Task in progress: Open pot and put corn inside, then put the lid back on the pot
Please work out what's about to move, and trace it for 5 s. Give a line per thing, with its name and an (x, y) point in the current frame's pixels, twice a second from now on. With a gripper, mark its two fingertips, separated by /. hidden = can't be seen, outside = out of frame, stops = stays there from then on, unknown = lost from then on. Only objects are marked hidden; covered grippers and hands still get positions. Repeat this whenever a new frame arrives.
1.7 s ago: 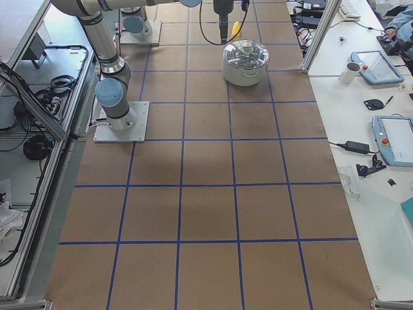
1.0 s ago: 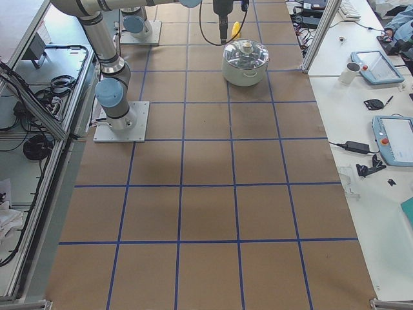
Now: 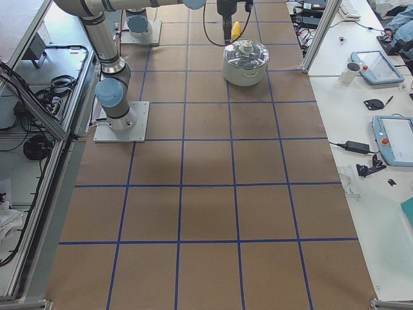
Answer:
glass pot lid: (246, 53) (246, 53) (246, 53) (246, 53) (246, 53) (246, 53) (246, 52) (245, 47) (244, 43) (228, 44) (222, 46)
yellow corn cob: (236, 30) (236, 30) (236, 30) (236, 30) (236, 30) (236, 30) (236, 29) (237, 23) (237, 17) (240, 21) (244, 26)
robot's left gripper: outside (238, 3)/(226, 7) (243, 17)/(230, 19) (246, 24)/(233, 25) (245, 29)/(232, 29) (243, 33)/(230, 33) (239, 33)/(233, 33) (239, 25)/(234, 25) (240, 17)/(236, 17) (240, 21)/(235, 22) (241, 27)/(237, 29)
robot's right gripper: (228, 33)/(229, 46) (244, 31)/(246, 44) (252, 30)/(253, 42) (252, 37)/(252, 48) (251, 43)/(251, 54) (250, 44)/(251, 54) (249, 46)/(250, 55) (249, 46)/(250, 52) (247, 36)/(248, 42) (235, 34)/(235, 40) (225, 38)/(225, 44)

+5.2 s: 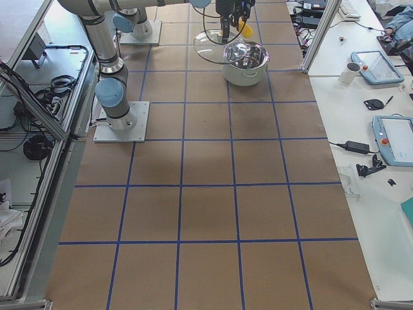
glass pot lid: (220, 46) (220, 46) (221, 46) (221, 47) (222, 48) (226, 47) (238, 45) (243, 45) (245, 48) (244, 50) (244, 51)
yellow corn cob: (245, 29) (246, 41) (247, 52) (246, 57) (244, 61) stops
robot's left gripper: (242, 31)/(238, 33) (247, 46)/(243, 48) (247, 52)/(242, 54) (247, 53)/(242, 55) (253, 45)/(239, 52) (255, 21)/(242, 30) outside/(240, 7) outside outside/(227, 2) outside/(225, 3) outside
robot's right gripper: (224, 38)/(225, 44) (225, 37)/(225, 44) (225, 37)/(226, 44) (225, 38)/(226, 44) (226, 39)/(227, 45) (228, 39)/(229, 46) (242, 37)/(243, 43) (247, 40)/(247, 46) (249, 42)/(248, 48) (248, 44)/(247, 50) (248, 45)/(248, 51)

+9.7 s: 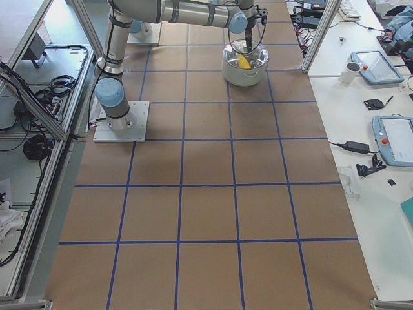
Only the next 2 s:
robot's right gripper: (249, 43)/(250, 53) (248, 35)/(249, 46) (232, 32)/(233, 43) (219, 33)/(220, 44) (218, 32)/(218, 43)

